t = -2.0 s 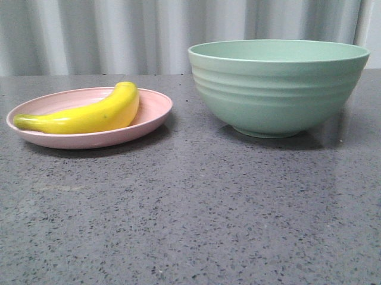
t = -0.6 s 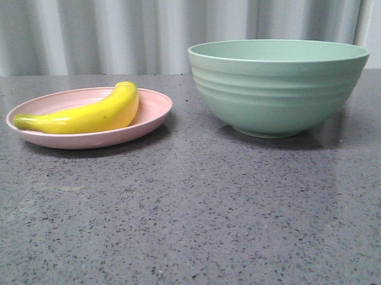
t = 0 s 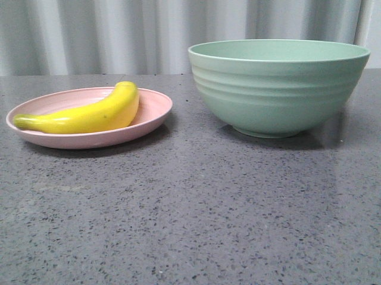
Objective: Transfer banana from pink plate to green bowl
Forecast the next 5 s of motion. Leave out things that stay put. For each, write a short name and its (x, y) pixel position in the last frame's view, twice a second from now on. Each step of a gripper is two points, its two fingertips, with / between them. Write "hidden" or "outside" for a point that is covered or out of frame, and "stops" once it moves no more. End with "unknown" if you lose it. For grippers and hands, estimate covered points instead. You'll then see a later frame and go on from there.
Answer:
yellow banana: (88, 114) (88, 114) (88, 114) (88, 114) (88, 114) (88, 114) (87, 114) (81, 114) (80, 110) (108, 16) (138, 17)
left gripper: outside outside outside outside outside outside (115, 104)/(74, 102) (115, 122)/(75, 115) (116, 126)/(77, 117) (161, 31)/(121, 20) (200, 31)/(160, 18)

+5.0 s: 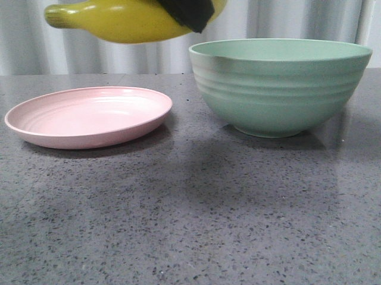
yellow banana: (138, 17) (144, 18) (150, 18) (178, 28) (239, 51) (276, 65) (276, 69) (277, 71) stops
left gripper: (200, 31)/(160, 18) (203, 22)/(163, 11) (206, 13)/(167, 4) (207, 7)/(170, 0) outside outside outside outside outside outside outside
right gripper: outside outside outside (249, 4)/(240, 2) (288, 9)/(283, 5) (311, 12)/(308, 7) outside outside outside outside outside

